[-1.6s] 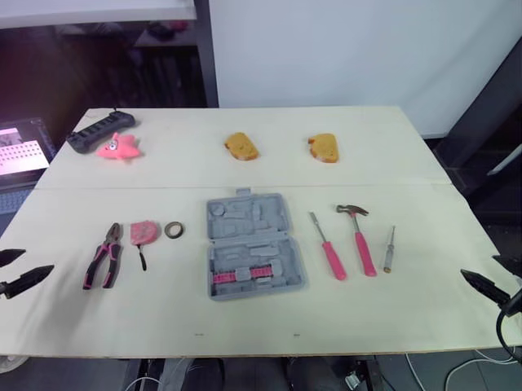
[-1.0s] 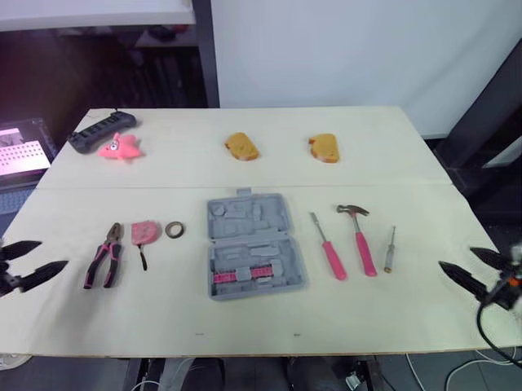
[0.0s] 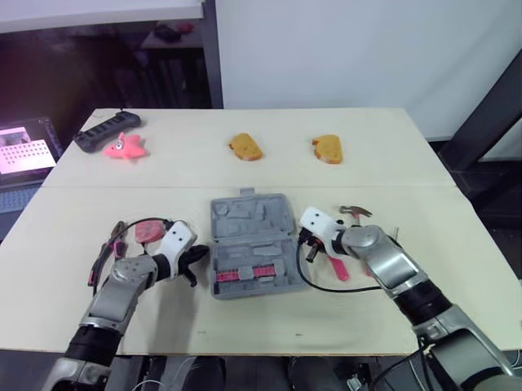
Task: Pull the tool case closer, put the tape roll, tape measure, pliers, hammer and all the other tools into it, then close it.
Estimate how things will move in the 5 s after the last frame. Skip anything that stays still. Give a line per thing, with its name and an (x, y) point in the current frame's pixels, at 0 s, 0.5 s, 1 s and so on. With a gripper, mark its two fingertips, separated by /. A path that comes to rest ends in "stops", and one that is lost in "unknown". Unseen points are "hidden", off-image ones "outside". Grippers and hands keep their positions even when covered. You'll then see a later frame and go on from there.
grey tool case: (257, 244) (256, 262) (254, 280) (253, 297) (251, 308) (251, 312) stops
left gripper: (208, 247)/(210, 249) (209, 261)/(210, 263) (210, 275)/(211, 277) (210, 288)/(212, 291) (208, 300)/(210, 301) (208, 303)/(210, 305) (207, 303)/(209, 305) (114, 293)/(129, 301) (20, 283)/(49, 296) (61, 260)/(82, 279) (134, 234)/(142, 260)
right gripper: (299, 234)/(298, 237) (298, 251)/(297, 254) (298, 269)/(296, 272) (297, 286)/(295, 289) (297, 296)/(295, 299) (297, 299)/(295, 302) (304, 288)/(303, 292) (384, 282)/(372, 296) (463, 276)/(442, 300) (406, 260)/(389, 291) (315, 241)/(306, 280)

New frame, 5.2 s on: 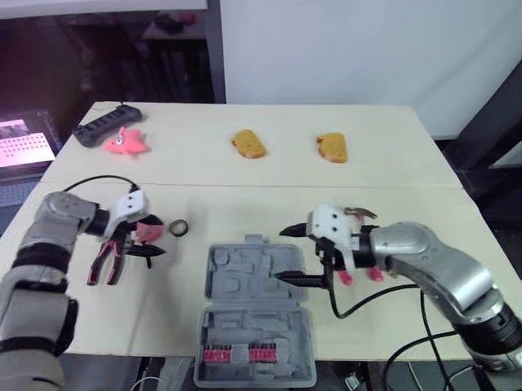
black tape roll: (179, 228) (180, 230) (181, 232) (184, 234) (197, 241) (209, 248) (219, 253) stops
left gripper: (164, 223)/(166, 252) (170, 226)/(173, 247) (177, 230)/(179, 242) (184, 234)/(187, 240) (196, 241)/(198, 247) (207, 248)/(209, 255) (217, 252)/(219, 261) (222, 247)/(222, 261) (227, 242)/(226, 261) (229, 237)/(227, 257) (226, 239)/(225, 255)

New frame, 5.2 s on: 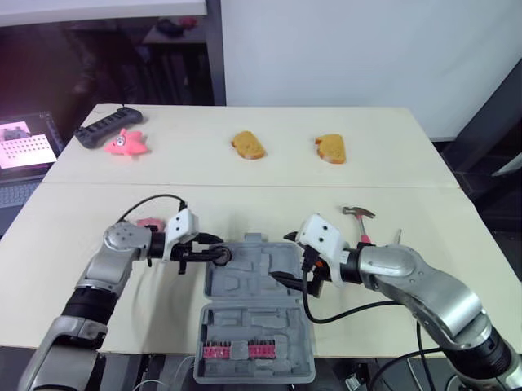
pink tape measure: (150, 229) (151, 229) (150, 229) (151, 228) (152, 228) (148, 230) (150, 229) (151, 229) (153, 228) (152, 236) (148, 268)
left gripper: (224, 241)/(223, 256) (227, 249)/(226, 262) (192, 257)/(194, 269) (105, 276)/(114, 290) (17, 296)/(35, 310) (1, 283)/(32, 299) (69, 259)/(103, 268) (129, 241)/(164, 244) (146, 238)/(167, 239) (153, 249)/(159, 249) (148, 285)/(154, 285)
right gripper: (282, 237)/(268, 274) (282, 237)/(268, 274) (310, 243)/(294, 277) (379, 258)/(358, 284) (448, 272)/(421, 291) (459, 274)/(432, 291) (374, 224)/(356, 254) (280, 208)/(269, 248) (269, 215)/(257, 254) (271, 217)/(257, 256) (273, 221)/(260, 258)

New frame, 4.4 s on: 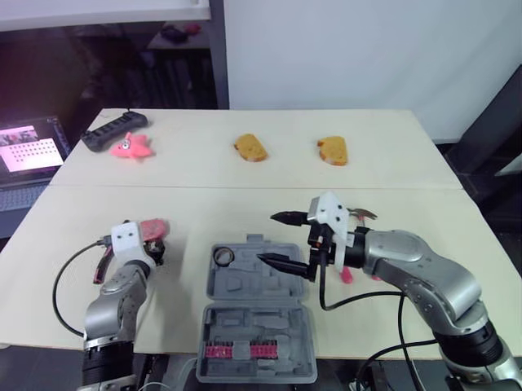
pink tape measure: (153, 230) (149, 262) (144, 294) (141, 317) (140, 323) (140, 322) (140, 322) (141, 320) (146, 312) (155, 300) (206, 264)
left gripper: (153, 242)/(160, 242) (149, 278)/(155, 278) (145, 313)/(150, 314) (142, 338)/(147, 339) (136, 349)/(148, 358) (112, 337)/(131, 364) (113, 319)/(130, 354) (135, 308)/(147, 340) (142, 302)/(152, 328) (152, 288)/(160, 318) (204, 249)/(207, 284)
right gripper: (270, 217)/(256, 255) (273, 220)/(259, 258) (275, 223)/(262, 260) (278, 230)/(267, 269) (279, 235)/(270, 278) (280, 237)/(272, 280) (281, 236)/(272, 278) (282, 233)/(271, 275) (285, 231)/(274, 271) (280, 235)/(270, 268) (242, 256)/(243, 265)

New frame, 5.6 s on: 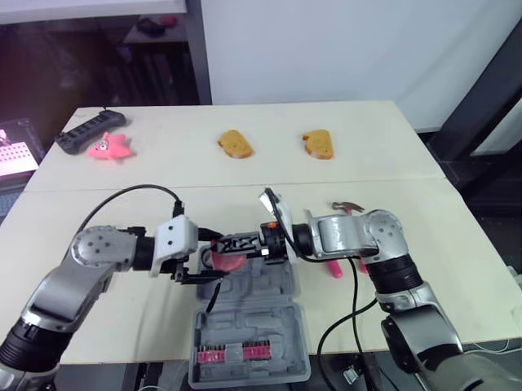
black tape roll: (211, 258) (211, 258) (214, 258) (216, 257) (217, 256) stops
pink tape measure: (228, 253) (227, 252) (272, 244) (300, 279) (328, 314) (335, 321) (336, 322) (337, 322) (336, 323) (298, 275) (279, 252)
left gripper: (226, 237)/(228, 273) (226, 236)/(228, 271) (193, 248)/(199, 291) (194, 264)/(197, 310) (195, 280)/(195, 330) (194, 285)/(194, 335) (195, 285)/(195, 336) (190, 290)/(192, 340) (191, 287)/(194, 336) (193, 282)/(195, 330) (192, 279)/(196, 327)
right gripper: (212, 245)/(222, 257) (223, 250)/(226, 257) (270, 242)/(272, 248) (295, 275)/(297, 281) (320, 307)/(321, 314) (336, 304)/(339, 311) (335, 298)/(348, 335) (331, 301)/(345, 345) (329, 305)/(339, 342) (296, 264)/(297, 292) (279, 244)/(277, 268)

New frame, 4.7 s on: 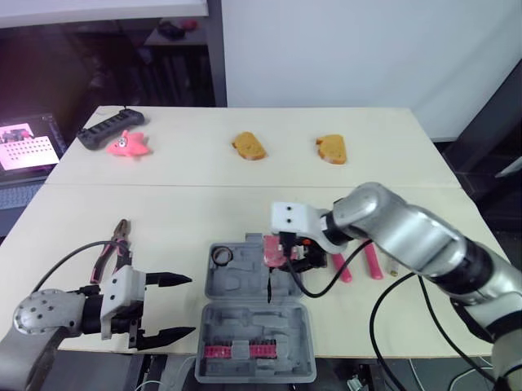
left gripper: (193, 280)/(196, 328) (192, 279)/(195, 326) (190, 278)/(195, 324) (188, 276)/(195, 322) (188, 277)/(195, 324) (188, 280)/(194, 325) (188, 279)/(194, 325) (188, 278)/(194, 323) (185, 274)/(192, 319) (117, 271)/(133, 307) (54, 269)/(77, 296)
right gripper: (279, 243)/(277, 267) (278, 244)/(276, 268) (278, 245)/(276, 269) (277, 247)/(275, 270) (279, 242)/(273, 271) (275, 239)/(270, 258) (278, 241)/(273, 256) (282, 244)/(277, 258) (283, 241)/(277, 255) (357, 253)/(344, 273) (430, 268)/(411, 293)

